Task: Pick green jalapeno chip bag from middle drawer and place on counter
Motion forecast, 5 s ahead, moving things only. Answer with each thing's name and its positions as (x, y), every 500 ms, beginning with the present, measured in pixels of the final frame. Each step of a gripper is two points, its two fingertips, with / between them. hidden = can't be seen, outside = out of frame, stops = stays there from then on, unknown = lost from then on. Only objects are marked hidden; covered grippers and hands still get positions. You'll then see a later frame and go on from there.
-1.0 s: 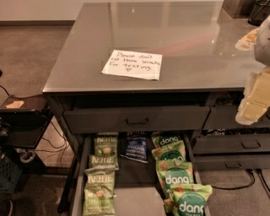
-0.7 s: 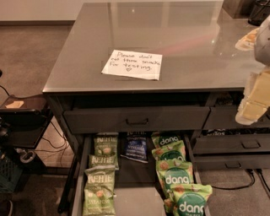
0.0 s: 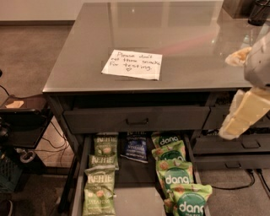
white gripper with yellow fingers: (227, 61)/(224, 136) (198, 84)/(190, 155) (167, 107)/(162, 173) (148, 123)/(146, 185) (147, 127)/(147, 189) (140, 138)/(142, 197) (124, 154)/(128, 210) (118, 153)/(120, 206) (116, 154)/(117, 205) (113, 154)/(113, 203) (111, 154)/(109, 201)

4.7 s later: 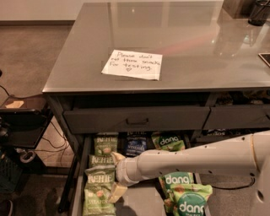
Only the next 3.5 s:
white gripper with yellow fingers: (112, 154)/(111, 202) (111, 154)/(107, 201) (109, 155)/(104, 200) (109, 159)/(104, 200) (108, 162)/(104, 199) (106, 169)/(103, 192) (104, 175)/(102, 186) (102, 180)/(102, 182)

